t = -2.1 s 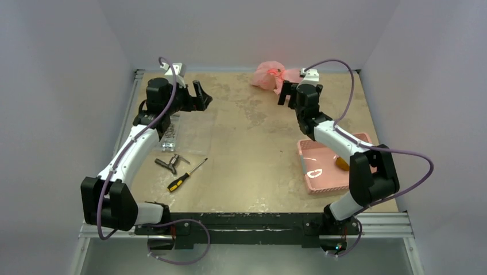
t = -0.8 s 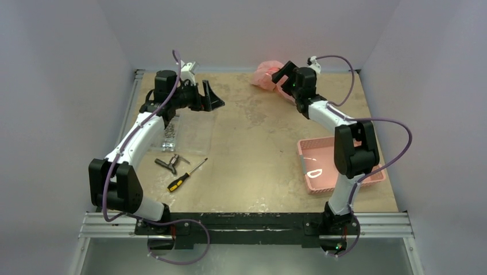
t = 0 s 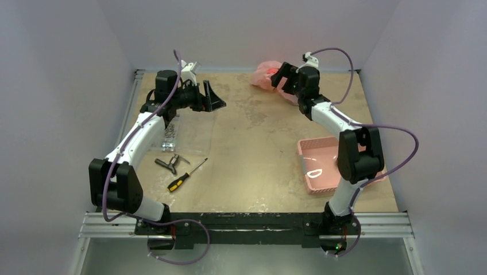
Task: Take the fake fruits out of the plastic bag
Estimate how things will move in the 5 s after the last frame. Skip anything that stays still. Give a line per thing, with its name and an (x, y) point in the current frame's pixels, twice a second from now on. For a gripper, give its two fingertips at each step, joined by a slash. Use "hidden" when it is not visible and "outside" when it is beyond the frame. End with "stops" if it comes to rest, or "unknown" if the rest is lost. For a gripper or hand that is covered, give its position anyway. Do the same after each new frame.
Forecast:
pink plastic bag: (275, 81) (275, 81) (275, 84) (266, 127) (260, 136) (258, 137) (257, 139) (256, 139) (255, 138) (256, 134) (256, 132)
robot's left gripper: (213, 102)/(225, 103) (217, 106)/(230, 108) (221, 110)/(235, 112) (234, 125)/(248, 130) (237, 132)/(249, 138) (244, 137)/(245, 138) (247, 138)/(247, 138) (248, 138)/(249, 138) (249, 138)/(250, 138) (245, 129)/(246, 129) (242, 127)/(243, 127)
robot's right gripper: (272, 77)/(290, 83) (279, 67)/(293, 79) (280, 98)/(281, 99) (262, 144)/(263, 144) (259, 154)/(261, 154) (255, 156)/(258, 156) (257, 140)/(270, 138) (250, 138)/(265, 134) (260, 140)/(264, 139) (273, 135)/(274, 136) (276, 128)/(279, 128)

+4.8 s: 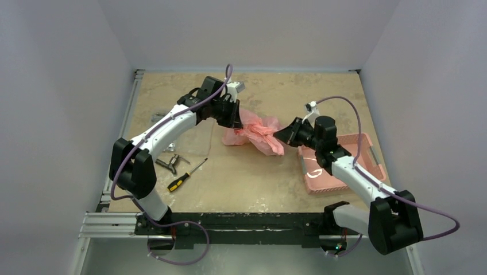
pink plastic bag: (256, 132) (256, 132) (253, 133) (256, 132) (255, 134) (245, 145) (246, 144) (250, 142) (250, 149) (249, 158) (248, 157)
robot's left gripper: (242, 127)/(243, 127) (242, 127)/(243, 127) (242, 127)/(243, 127) (243, 127)/(243, 127) (233, 121)/(245, 126) (231, 116)/(245, 123) (237, 126)/(238, 126) (230, 123)/(230, 123) (236, 147)/(237, 147) stops
robot's right gripper: (274, 134)/(275, 134) (261, 126)/(273, 123) (258, 132)/(268, 128) (281, 125)/(282, 125) (275, 127)/(275, 127) (260, 140)/(261, 140) (262, 138)/(263, 137) (279, 133)/(279, 133) (262, 141)/(274, 138) (248, 149)/(263, 134) (250, 150)/(260, 140)

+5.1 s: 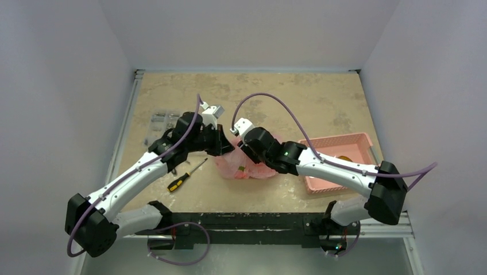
pink plastic bag: (247, 157) (243, 157) (247, 153) (246, 153) (246, 149) (248, 126) (250, 116) (243, 129) (240, 134) stops
orange fake fruit: hidden hidden (256, 159) (257, 157) (257, 157) hidden hidden (241, 124) stops
robot's left gripper: (234, 148)/(235, 148) (223, 144)/(223, 144) (215, 147)/(227, 148) (229, 128)/(245, 138) (248, 127)/(252, 129) (227, 81)/(228, 81) (227, 116)/(227, 116) (218, 148)/(218, 148) (220, 153)/(221, 153) (223, 160)/(223, 160) (222, 164)/(222, 164)
robot's right gripper: (251, 150)/(257, 144) (261, 137)/(262, 137) (265, 133)/(265, 132) (265, 132)/(265, 132) (264, 132)/(265, 132) (275, 89)/(275, 89) (271, 106)/(276, 106) (258, 144)/(276, 140) (245, 157)/(261, 163) (242, 140)/(255, 153) (251, 143)/(252, 144)

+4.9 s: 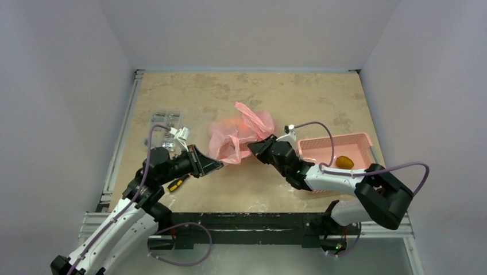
pink plastic bag: (241, 136) (243, 141) (245, 146) (244, 148) (249, 147) stops
orange fake fruit: (242, 125) hidden hidden hidden (247, 150) (251, 145) (250, 143) (253, 145) (255, 148) (254, 148) (251, 145)
robot's left gripper: (222, 163)/(222, 163) (206, 166)/(219, 171) (222, 139)/(240, 144) (238, 154)/(252, 158) (223, 143)/(223, 143) (209, 138)/(209, 137) (212, 146)/(221, 144) (221, 163)/(235, 158) (219, 165)/(220, 164) (218, 171)/(219, 171) (222, 164)/(223, 164)
robot's right gripper: (250, 144)/(251, 145) (256, 142)/(257, 142) (254, 148)/(255, 148) (251, 142)/(252, 142) (268, 153)/(268, 154) (277, 163)/(277, 163) (269, 160)/(285, 159) (268, 157)/(288, 153) (289, 150)/(290, 150) (282, 150)/(300, 152) (251, 156)/(262, 148)

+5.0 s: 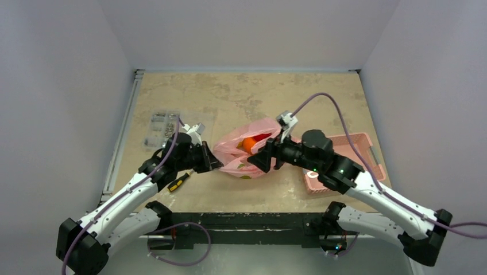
orange fake fruit: (250, 145) (254, 148) (255, 150) hidden (251, 151) (250, 153) hidden hidden (249, 160) (245, 156) (266, 132)
robot's left gripper: (222, 164)/(223, 164) (222, 163)/(223, 163) (213, 168)/(225, 165) (211, 177)/(220, 173) (215, 175)/(215, 175) (220, 177)/(220, 177) (220, 178)/(221, 178) (220, 178)/(221, 178) (221, 176)/(221, 176) stops
robot's right gripper: (248, 157)/(258, 149) (240, 165)/(242, 164) (230, 173)/(232, 171) (234, 167)/(237, 166) (262, 154)/(268, 153) (242, 156)/(257, 150) (240, 154)/(255, 147) (242, 150)/(251, 146) (241, 152)/(250, 147) (240, 164)/(248, 158) (260, 136)/(270, 132)

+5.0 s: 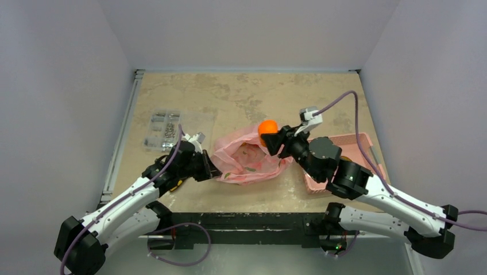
orange fake fruit: (268, 130) hidden (314, 163) (312, 162) (312, 159) (312, 161) (313, 162) (314, 163) hidden hidden hidden
robot's right gripper: (264, 133)/(274, 131) (311, 133)/(321, 138) (314, 155)/(322, 160) (309, 152)/(319, 159) (305, 137)/(319, 142) (246, 157)/(257, 151) (247, 160)/(250, 158) (253, 149)/(257, 148) (262, 149)/(272, 147) (265, 150)/(285, 148) (266, 149)/(279, 148)

